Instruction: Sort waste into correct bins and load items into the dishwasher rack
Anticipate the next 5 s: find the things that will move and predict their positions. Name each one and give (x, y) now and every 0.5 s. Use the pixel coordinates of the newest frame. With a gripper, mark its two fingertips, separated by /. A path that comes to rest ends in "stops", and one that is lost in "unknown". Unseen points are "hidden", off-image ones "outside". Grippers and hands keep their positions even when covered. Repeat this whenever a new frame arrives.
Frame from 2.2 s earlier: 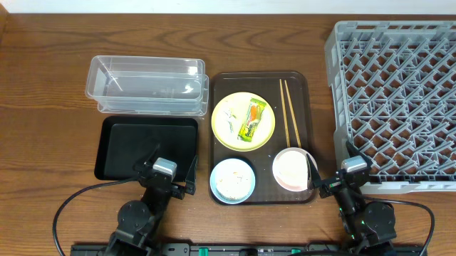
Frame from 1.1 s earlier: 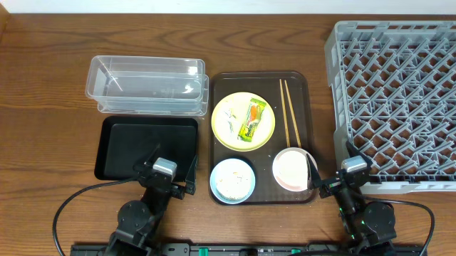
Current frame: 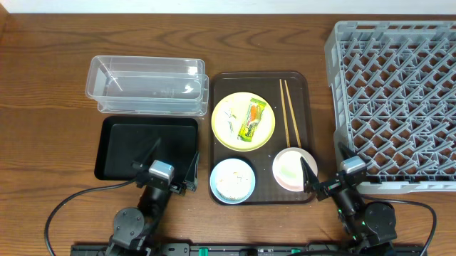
crumpled white tissue: (227, 118) (227, 118) (227, 118) (227, 118) hidden hidden hidden hidden hidden (165, 91) (165, 91)
green snack wrapper: (252, 120) (252, 120) (252, 120) (252, 120) (252, 120) (252, 120) (252, 120) (252, 120) (252, 120) (252, 120) (235, 100)
robot's left gripper: (163, 137)/(200, 154) (160, 124)/(200, 144) (196, 101)/(232, 119) (225, 109)/(250, 120) (223, 116)/(240, 119) (231, 121)/(231, 122) (216, 81)/(217, 81) (192, 76)/(215, 76) (243, 107)/(263, 115) (253, 120)/(257, 121) (248, 96)/(249, 96)
robot's right gripper: (302, 158)/(337, 144) (311, 154)/(349, 138) (299, 130)/(337, 115) (298, 130)/(333, 124) (302, 132)/(337, 130) (302, 132)/(337, 130) (302, 132)/(337, 130) (302, 133)/(337, 132) (302, 136)/(337, 134) (303, 136)/(338, 135) (304, 139)/(340, 138)

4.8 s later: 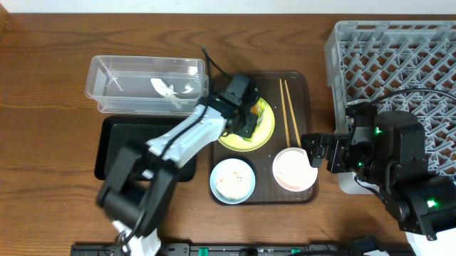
green snack wrapper: (254, 119) (206, 70) (192, 79) (179, 88) stops
white cup: (293, 168) (293, 168) (293, 168) (293, 168) (293, 168) (293, 153) (276, 120) (271, 115) (271, 115) (272, 115) (293, 117)
robot's left gripper: (255, 118)/(255, 118) (202, 75)/(203, 75) (200, 84)/(223, 88) (265, 133)/(283, 143) (285, 150)/(296, 154) (292, 151)/(292, 151) (263, 105)/(264, 106) (259, 110)/(259, 110) (256, 108)/(256, 108) (258, 109)/(258, 109) (258, 108)/(258, 111)
robot's right gripper: (303, 138)/(339, 137) (304, 139)/(340, 138) (305, 138)/(341, 138) (311, 137)/(348, 139) (332, 140)/(370, 146) (331, 143)/(368, 149) (310, 137)/(346, 130) (278, 132)/(295, 112) (271, 131)/(279, 117) (269, 133)/(279, 116) (290, 132)/(302, 121)

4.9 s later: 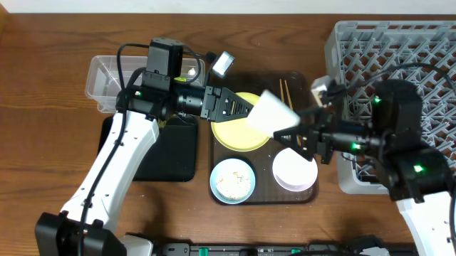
white cup: (272, 115) (375, 122) (375, 161) (371, 163) stops
blue bowl: (232, 181) (232, 181) (232, 181) (232, 181) (232, 181) (232, 181) (231, 171) (217, 156) (177, 133) stops
leftover rice: (233, 183) (233, 183) (233, 183) (233, 183) (233, 183) (233, 183) (231, 173) (216, 160) (171, 142) (166, 156) (165, 156)
robot's left gripper: (258, 108)/(259, 111) (258, 109)/(258, 112) (258, 109)/(258, 112) (261, 115)/(264, 116) (250, 152)/(266, 156) (262, 172)/(272, 174) (263, 172)/(264, 173) (248, 147)/(249, 147) (184, 118)/(185, 118) (168, 123)/(168, 123) (166, 120)/(166, 120)
robot's right gripper: (277, 133)/(286, 120) (369, 138)/(389, 147) (371, 160)/(389, 173) (358, 142)/(386, 160) (351, 129)/(378, 143) stops

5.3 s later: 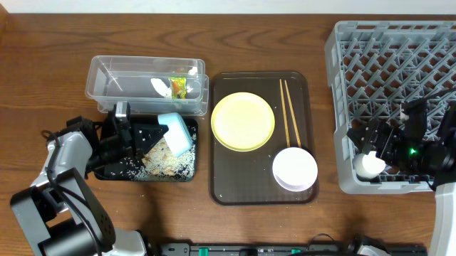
blue bowl: (175, 134) (175, 133) (185, 145) (221, 165) (243, 177) (246, 178) stops
robot's left gripper: (165, 121)/(165, 121) (165, 120)/(165, 120) (186, 133)/(187, 133) (254, 166)/(255, 166) (255, 167)/(274, 177) (233, 126)/(257, 134) (195, 110)/(232, 121) (183, 107)/(222, 116) (142, 114)/(183, 126) (152, 133)/(188, 146) (152, 141)/(187, 152)

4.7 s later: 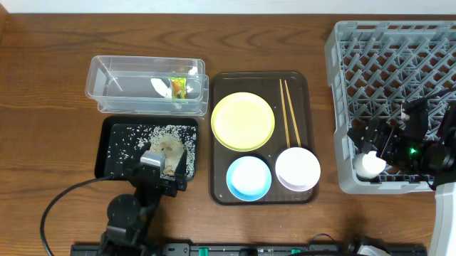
wooden chopstick: (284, 113) (284, 113) (284, 113) (284, 113) (284, 113) (284, 113) (284, 113) (284, 113) (285, 114) (293, 108) (332, 83)
wooden chopstick: (293, 114) (293, 114) (293, 114) (293, 114) (293, 114) (293, 114) (293, 114) (294, 114) (298, 114) (303, 114) (303, 114)
robot's right gripper: (350, 132)/(378, 146) (350, 132)/(378, 146) (350, 132)/(378, 146) (350, 132)/(378, 146) (350, 132)/(378, 146) (346, 127)/(369, 141) (289, 134)/(322, 129) (289, 108)/(304, 108) (284, 119)/(293, 118) (285, 119)/(285, 119) (343, 85)/(343, 85)

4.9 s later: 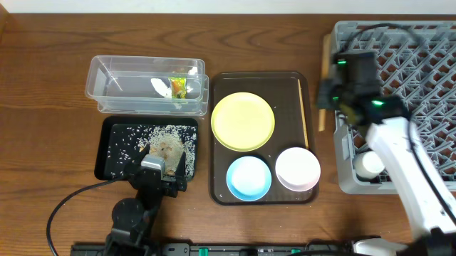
wooden chopstick: (324, 82) (362, 86) hidden hidden hidden hidden hidden hidden hidden hidden hidden
wooden chopstick: (303, 114) (303, 114) (303, 114) (303, 114) (304, 114) (304, 114) (297, 116) (332, 97) (367, 82) hidden hidden
robot's right gripper: (325, 89)/(325, 89) (361, 92)/(361, 92) (322, 89)/(344, 89) (294, 107)/(307, 106) (293, 116)/(302, 116) (289, 107)/(304, 106) (294, 117)/(304, 116) (298, 117)/(298, 117) (374, 79)/(374, 79) (355, 87)/(376, 89) (316, 123)/(336, 121)

